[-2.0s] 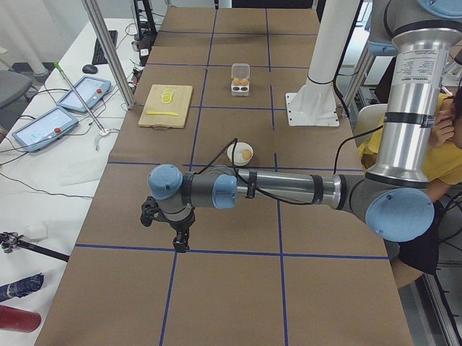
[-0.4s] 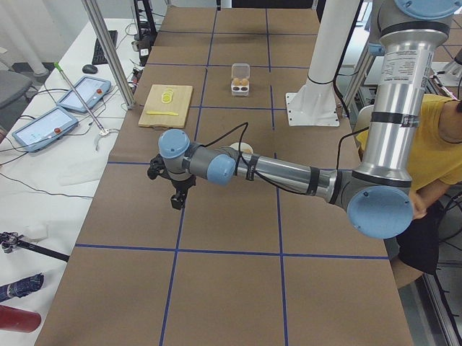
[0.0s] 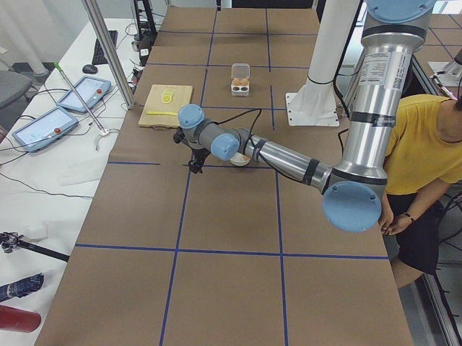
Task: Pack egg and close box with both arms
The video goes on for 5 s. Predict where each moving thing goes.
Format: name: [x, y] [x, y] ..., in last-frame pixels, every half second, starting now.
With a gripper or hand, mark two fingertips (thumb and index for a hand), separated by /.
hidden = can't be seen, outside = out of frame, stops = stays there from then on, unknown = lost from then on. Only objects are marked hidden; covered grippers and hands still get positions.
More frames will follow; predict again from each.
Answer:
robot's left gripper: [202, 171]/[215, 155] [225, 151]/[239, 139] [234, 146]/[248, 137] [233, 145]/[246, 137] [232, 148]/[245, 141] [233, 154]/[246, 148] [233, 157]/[246, 150] stops

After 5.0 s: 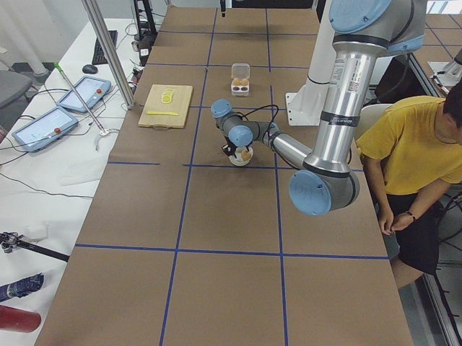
brown egg: [245, 155] [245, 157] [245, 158] [243, 155] [240, 143] [233, 127] [225, 108] [231, 94] [237, 83] [240, 83] [242, 82]
robot's left gripper: [236, 157]/[248, 151] [237, 158]/[248, 152] [238, 160]/[248, 155] [240, 160]/[248, 155] [237, 148]/[245, 144] [228, 129]/[236, 125] [219, 111]/[226, 106] [224, 95]/[230, 90] [234, 85]/[239, 80] [236, 83]/[241, 78] [237, 84]/[242, 79]

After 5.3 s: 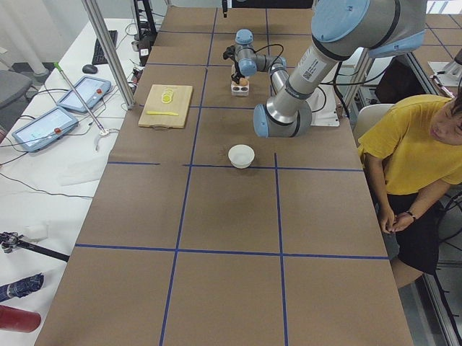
robot's left gripper: [238, 84]/[243, 79] [237, 84]/[243, 77] [235, 84]/[244, 74] [227, 83]/[236, 72] [210, 99]/[219, 88] [182, 124]/[196, 113] [175, 138]/[189, 128] [175, 141]/[190, 130] [175, 142]/[190, 131] [171, 156]/[186, 144] [164, 181]/[180, 165]
robot's right gripper: [226, 18]/[225, 14] [226, 18]/[225, 14] [225, 18]/[224, 14] [224, 19]/[223, 16] [225, 25]/[226, 22] [229, 47]/[230, 45] [236, 61]/[236, 61] [237, 74]/[237, 74] [237, 73]/[237, 73] [228, 56]/[230, 55] [224, 31]/[226, 26]

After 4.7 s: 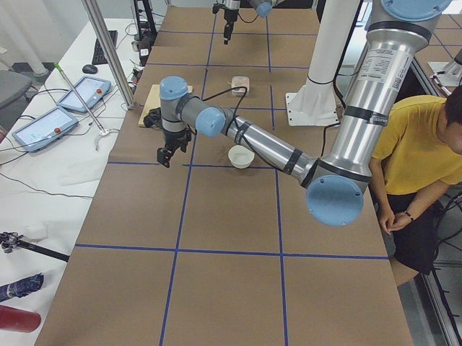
hand on the left: [393, 226]/[389, 234] outside outside outside outside outside outside [386, 159]/[390, 164] outside outside outside
hand on the right: [394, 221]/[390, 230] outside outside outside outside outside outside [441, 158]/[460, 159] outside outside outside
robot's left gripper: [167, 166]/[183, 153] [162, 196]/[179, 179] [168, 210]/[182, 189] [173, 218]/[186, 197] [185, 244]/[195, 220] [187, 239]/[197, 215] [188, 238]/[198, 215] [189, 240]/[197, 216] [181, 236]/[190, 212] [173, 235]/[183, 211] [176, 238]/[185, 214]
robot's right gripper: [226, 46]/[228, 42] [223, 21]/[225, 16] [222, 11]/[222, 6] [221, 11]/[221, 6] [222, 12]/[222, 7] [220, 10]/[220, 5] [227, 7]/[228, 1] [227, 12]/[226, 5] [226, 16]/[225, 10] stops

